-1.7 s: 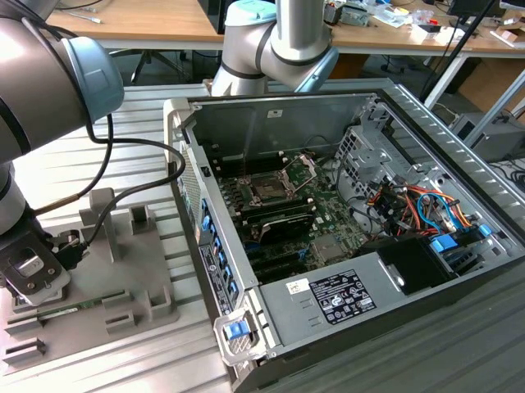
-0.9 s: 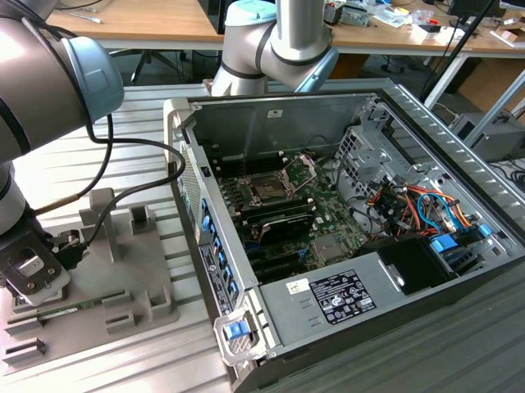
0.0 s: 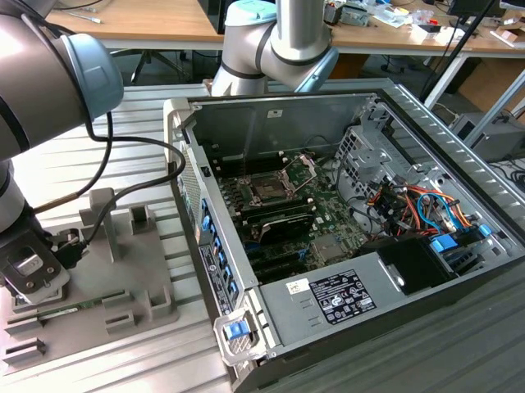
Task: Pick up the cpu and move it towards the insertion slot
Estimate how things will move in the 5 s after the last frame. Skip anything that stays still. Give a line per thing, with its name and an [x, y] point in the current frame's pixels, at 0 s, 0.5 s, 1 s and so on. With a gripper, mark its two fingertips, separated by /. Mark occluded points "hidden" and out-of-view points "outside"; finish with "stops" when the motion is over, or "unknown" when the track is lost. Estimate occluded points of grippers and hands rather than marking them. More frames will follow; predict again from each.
robot gripper: [20, 295]/[58, 285] [20, 294]/[58, 284] [19, 294]/[58, 284] [18, 293]/[57, 283] [17, 291]/[56, 282] [17, 290]/[55, 281] [16, 290]/[55, 280] [15, 289]/[54, 279] stops

